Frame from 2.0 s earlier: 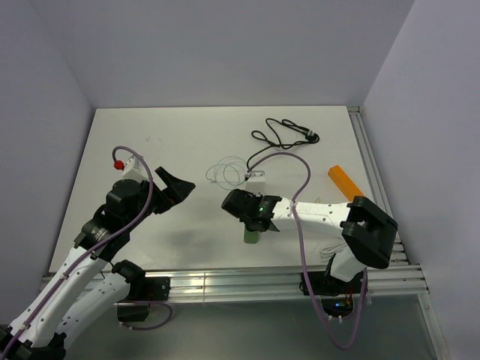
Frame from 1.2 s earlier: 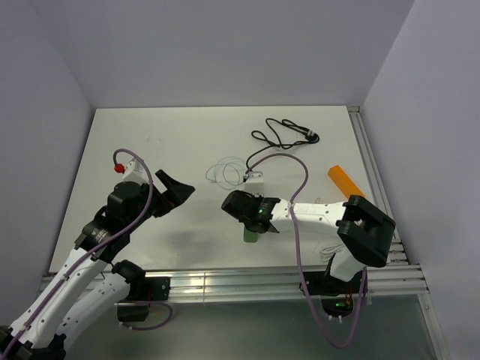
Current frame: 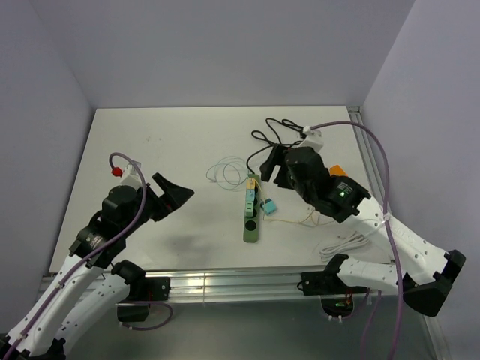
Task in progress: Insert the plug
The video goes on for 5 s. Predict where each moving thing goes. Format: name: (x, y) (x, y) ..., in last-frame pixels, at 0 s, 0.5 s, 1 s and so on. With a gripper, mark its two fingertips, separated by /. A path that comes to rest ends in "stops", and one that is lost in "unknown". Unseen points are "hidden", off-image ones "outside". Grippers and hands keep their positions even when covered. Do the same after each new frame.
teal plug adapter: (269, 206) (269, 206) (269, 206) (269, 207) (268, 208) (266, 232) (265, 233) (267, 233) (277, 228) hidden hidden
thin yellow cable: (301, 216) (301, 216) (301, 216) (301, 216) (301, 216) (301, 227) stops
robot's left gripper: (175, 202)/(192, 191) (176, 203)/(193, 194) (179, 206)/(196, 196) (180, 205)/(196, 196) (180, 207)/(197, 198) (186, 207)/(202, 201) (188, 205)/(203, 200) (188, 206)/(203, 201) (191, 207)/(205, 202) (211, 202)/(221, 202) (221, 207)/(231, 203)
robot's right gripper: (262, 167)/(285, 172) (305, 178)/(320, 187) (272, 196)/(292, 203) (263, 197)/(279, 209) (268, 200)/(277, 208) (278, 184)/(285, 188) (259, 215)/(277, 219) (260, 229)/(274, 231) (271, 223)/(283, 226) (258, 181)/(269, 185) (231, 215)/(240, 207)

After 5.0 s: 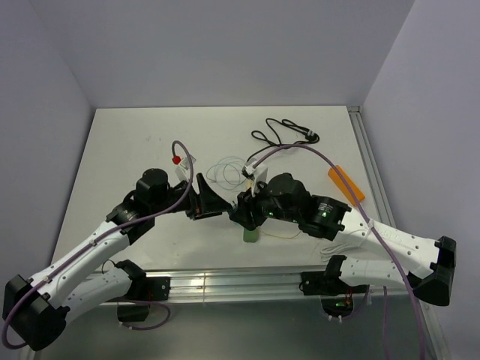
teal plug adapter: hidden hidden hidden (232, 207) (230, 206) (223, 200) (223, 199) (224, 197) (232, 201) (245, 217) (250, 223)
robot's left gripper: (221, 211)/(231, 206) (227, 220)/(236, 215) (235, 220)/(236, 218) (232, 204)/(234, 203) (228, 204)/(229, 203) (222, 196)/(222, 197) (222, 196)/(222, 196) (222, 197)/(222, 197) (204, 191)/(214, 187) (175, 193)/(188, 188) (176, 198)/(191, 192)
robot's right gripper: (230, 216)/(239, 207) (225, 224)/(233, 213) (226, 223)/(234, 213) (227, 219)/(244, 206) (235, 212)/(243, 208) (233, 204)/(234, 205) (227, 203)/(227, 204) (224, 202)/(224, 202) (238, 199)/(240, 198) (243, 217)/(249, 217) (247, 224)/(254, 223)

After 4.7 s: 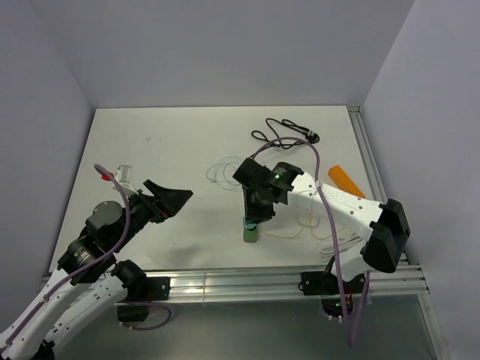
robot's left gripper: (177, 196)/(191, 191) (176, 198)/(192, 192) (178, 199)/(194, 194) (177, 199)/(194, 194) (177, 199)/(194, 194) (177, 199)/(194, 195) (177, 200)/(193, 195) (177, 201)/(194, 196) (169, 198)/(187, 192) (172, 200)/(190, 197) (177, 200)/(197, 199)
robot's right gripper: (249, 222)/(255, 222) (248, 224)/(255, 224) (248, 220)/(254, 220) (249, 222)/(255, 222) (248, 222)/(255, 222) (248, 224)/(255, 224) (247, 226)/(254, 226) (239, 224)/(254, 223) (228, 205)/(251, 206) (300, 137)/(314, 155) (335, 156)/(333, 177)

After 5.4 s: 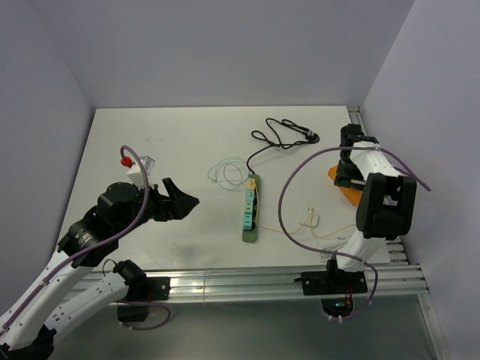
orange power strip: (347, 185) (346, 179) (309, 138) (246, 73) (197, 131) (194, 172) (201, 201) (202, 210) (200, 213) stops
bundled white cord: (344, 246) (354, 230) (317, 156) (245, 49) (184, 138) (184, 143) (188, 149) stops
thin yellow cable: (301, 223) (302, 219) (290, 194) (269, 155) (233, 169) (233, 170) (233, 173) stops
robot's left gripper: (177, 200)/(198, 199) (177, 201)/(199, 200) (177, 200)/(197, 199) (168, 196)/(186, 191) (158, 199)/(177, 189) (166, 197)/(187, 186) (165, 202)/(182, 188) (171, 208)/(185, 196) (170, 206)/(184, 194) (166, 206)/(181, 195) (173, 207)/(186, 198)
robot's right gripper: (347, 168)/(342, 187) (348, 175)/(345, 188) (324, 146)/(326, 154) (238, 74)/(244, 78) (189, 140)/(192, 143) (192, 175)/(195, 178) (198, 209)/(202, 210) (194, 216)/(199, 216) (196, 215)/(207, 214) (196, 192)/(217, 187) (297, 165)/(314, 175)

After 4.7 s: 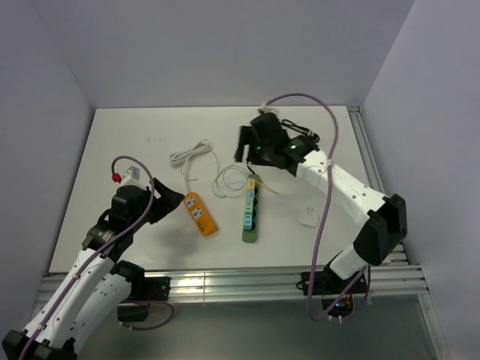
white charger plug: (309, 218) (309, 218) (309, 218) (309, 218) (292, 201) (255, 214) (235, 230) (228, 232) (227, 225) (225, 212) (223, 197)
robot's left gripper: (167, 206)/(182, 195) (185, 212)/(192, 207) (192, 211)/(199, 207) (192, 211)/(198, 206) (194, 210)/(201, 206) (202, 209)/(213, 203) (210, 221)/(218, 215) (224, 227)/(229, 223) (229, 224)/(230, 223) (230, 203)/(231, 202) (227, 192)/(227, 192)
robot's right gripper: (237, 156)/(258, 159) (303, 184)/(319, 194) (302, 204)/(322, 218) (300, 213)/(318, 222) (290, 200)/(308, 206) (233, 219)/(246, 204) (221, 233)/(232, 215) (214, 235)/(224, 216) (221, 236)/(237, 213) (232, 223)/(244, 214) (228, 208)/(233, 205)

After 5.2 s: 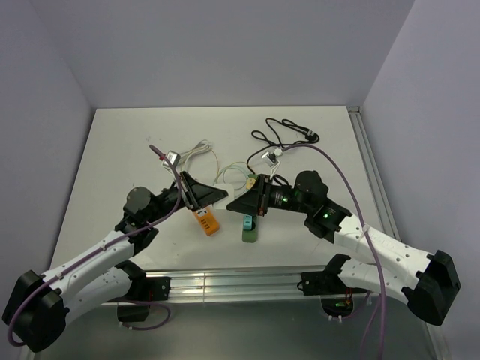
white charger plug: (223, 196) (224, 203) (229, 218) (230, 228) (230, 229) (230, 228) (230, 226) (228, 226) (227, 224) (224, 217) (211, 199)
robot's left gripper: (227, 192)/(227, 192) (224, 195)/(227, 195) (216, 194)/(222, 199) (224, 209)/(227, 216) (226, 215)/(227, 222) (227, 220)/(227, 221) (226, 217)/(226, 218) (225, 217)/(225, 218) (225, 215)/(225, 216) (214, 199)/(224, 205) (136, 191)/(154, 179)
robot's right gripper: (227, 205)/(228, 204) (231, 210)/(232, 209) (237, 225)/(238, 223) (239, 236)/(239, 234) (239, 236)/(239, 234) (236, 237)/(237, 231) (223, 233)/(223, 230) (220, 232)/(221, 230) (218, 232)/(218, 231) (214, 222)/(215, 221) (201, 204)/(204, 202)

